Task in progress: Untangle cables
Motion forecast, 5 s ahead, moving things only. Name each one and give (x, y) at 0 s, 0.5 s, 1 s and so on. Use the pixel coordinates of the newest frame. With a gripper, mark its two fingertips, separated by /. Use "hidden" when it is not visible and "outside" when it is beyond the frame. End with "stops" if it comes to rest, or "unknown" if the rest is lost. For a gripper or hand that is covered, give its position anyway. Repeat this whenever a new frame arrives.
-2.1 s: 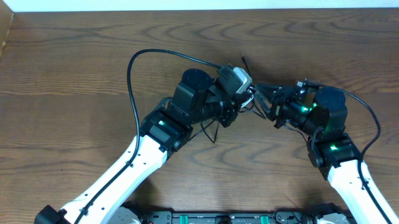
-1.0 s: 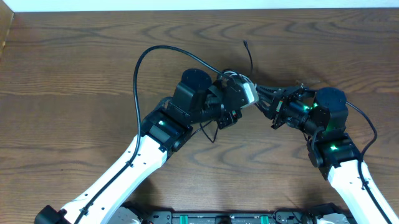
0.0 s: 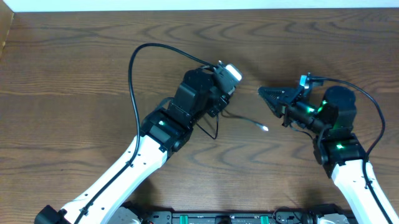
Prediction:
white cable: hidden hidden (240, 108) (235, 110) (225, 108) (200, 99) (195, 99) (229, 116) (234, 118) (218, 117) (208, 115)
black USB cable: (212, 109) (220, 109) (227, 113) (219, 118) (204, 121) (183, 115) (173, 116) (203, 122) (226, 124) (208, 120) (196, 116)
long black cable: (219, 113) (223, 113) (229, 117) (225, 120) (215, 121) (199, 119) (191, 114) (212, 121) (228, 125) (212, 119) (199, 112)
robot's left gripper: (223, 77)/(224, 78) (227, 80)/(228, 81) (240, 96)/(241, 97) (239, 100)/(239, 101) (215, 93)/(216, 94) (181, 91)/(182, 91) (188, 94)/(189, 95) (224, 111)/(224, 111) (226, 112)/(227, 113) (188, 104)/(189, 104) (168, 105)/(169, 105)
robot's right gripper: (260, 89)/(260, 89) (257, 88)/(264, 96) (241, 111)/(255, 98) (243, 105)/(243, 105) (238, 108)/(238, 108) (243, 116)/(243, 116) (245, 127)/(252, 117) (233, 129)/(253, 107) (238, 118)/(238, 118) (233, 120)/(233, 120) (234, 121)/(234, 121)

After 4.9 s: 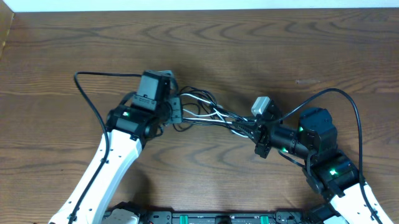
white cable: (211, 114) (200, 118) (195, 108) (203, 109) (211, 105) (205, 105) (207, 87) (212, 56) (213, 63) (212, 93) (212, 98)
black USB cable: (198, 115) (190, 117) (187, 117) (193, 118) (203, 121) (206, 124) (211, 108) (219, 81) (224, 91) (229, 122) (229, 128)
long black cable: (203, 112) (189, 111) (186, 116) (190, 116) (198, 119) (199, 119) (199, 101) (197, 70) (199, 77) (205, 108) (206, 114)
robot's left gripper: (173, 105)/(174, 105) (152, 107)/(153, 107) (135, 110)/(136, 110) (135, 110)/(137, 110) (127, 111)/(128, 110) (123, 113)/(124, 112) (123, 112)/(124, 111) (122, 56)/(123, 55) (113, 86)/(132, 79) (108, 102)/(137, 92) (109, 104)/(137, 95)
robot's right gripper: (235, 121)/(235, 121) (234, 121)/(234, 121) (250, 110)/(250, 110) (264, 115)/(264, 115) (278, 122)/(278, 122) (280, 121)/(280, 121) (284, 119)/(284, 119) (308, 80)/(308, 80) (312, 92)/(321, 96) (296, 94)/(328, 108) (289, 100)/(320, 111)

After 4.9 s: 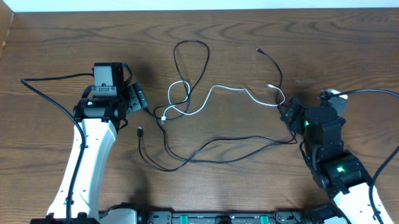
white cable: (212, 98) (212, 98) (212, 98) (212, 98) (211, 100) (210, 100) (207, 94) (209, 77) (217, 80) (217, 88) (216, 89)
robot's right gripper: (291, 99)/(323, 111) (269, 95)/(300, 99) (254, 89)/(284, 85) (241, 98)/(267, 91) (238, 111)/(257, 100) (243, 114)/(254, 108) (240, 103)/(240, 103) (234, 60)/(234, 60) (254, 59)/(254, 59) (252, 62)/(252, 62) (240, 75)/(240, 75)

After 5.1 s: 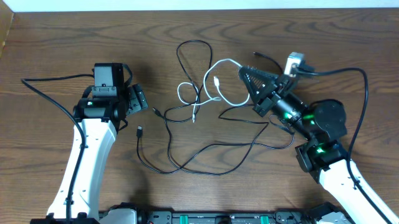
white cable: (216, 89) (228, 76) (246, 78) (264, 79) (279, 81) (281, 80) (283, 80) (285, 80) (287, 80) (289, 81) (290, 82)
long black cable: (206, 116) (206, 116) (210, 115) (213, 115) (216, 115) (217, 116) (218, 117) (218, 117) (218, 117) (219, 118) (222, 120)
robot's left gripper: (109, 105)/(137, 96) (109, 105)/(137, 96) (109, 105)/(137, 96) (108, 100)/(137, 90) (143, 83)/(170, 86) (197, 83)/(215, 102) (215, 97)/(228, 120) (221, 86)/(233, 111) (224, 86)/(235, 110) (233, 95)/(239, 112) (238, 104)/(238, 105)
robot's right gripper: (241, 71)/(241, 71) (260, 42)/(260, 42) (358, 28)/(358, 28) (349, 43)/(349, 43) (344, 45)/(344, 45) (341, 52)/(341, 52) (339, 54)/(339, 54) (339, 57)/(339, 57) stops

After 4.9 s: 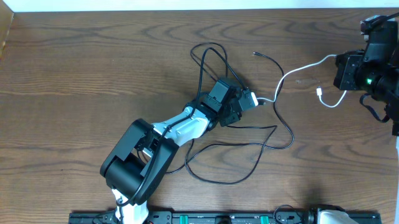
white cable: (291, 81) (289, 85) (284, 73) (280, 63) (279, 61) (278, 59) (275, 60) (265, 71) (255, 83) (245, 93) (234, 97)
robot's left gripper: (238, 104)/(238, 105) (240, 80)/(245, 92) (236, 75)/(247, 99) (242, 79)/(251, 105) (248, 86)/(255, 108) (245, 94)/(246, 95) (236, 67)/(237, 68) (227, 44)/(228, 46) (230, 46)/(231, 47) (231, 44)/(232, 45) (231, 41)/(233, 42)
robot's right gripper: (338, 59)/(338, 59) (337, 60)/(337, 60) (310, 48)/(310, 48) (304, 27)/(304, 27) (308, 12)/(308, 12) (315, 18)/(315, 18) (332, 45)/(332, 45) (322, 55)/(322, 55) (300, 66)/(300, 66) (265, 86)/(265, 86) (240, 96)/(240, 96)

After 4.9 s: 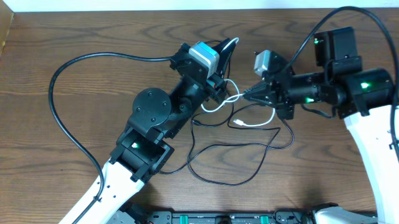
white cable: (235, 96) (228, 101) (221, 103) (226, 79) (222, 89) (218, 77) (215, 57) (219, 49) (234, 59) (248, 70) (236, 61)
robot's left gripper: (231, 41)/(233, 42) (231, 41)/(233, 42) (224, 37)/(226, 37) (222, 35)/(223, 36) (222, 36)/(223, 37) (213, 30)/(215, 30) (221, 31)/(222, 32) (227, 34)/(228, 35) (233, 38)/(234, 38) (251, 55)/(252, 56) (241, 48)/(242, 49)
robot's right gripper: (244, 95)/(244, 95) (227, 102)/(227, 102) (222, 115)/(221, 101) (222, 120)/(220, 101) (217, 103)/(219, 73) (214, 104)/(219, 67) (206, 89)/(216, 55) (200, 77)/(210, 47) (200, 91)/(201, 56) (209, 73)/(209, 68) (212, 80)/(211, 66)

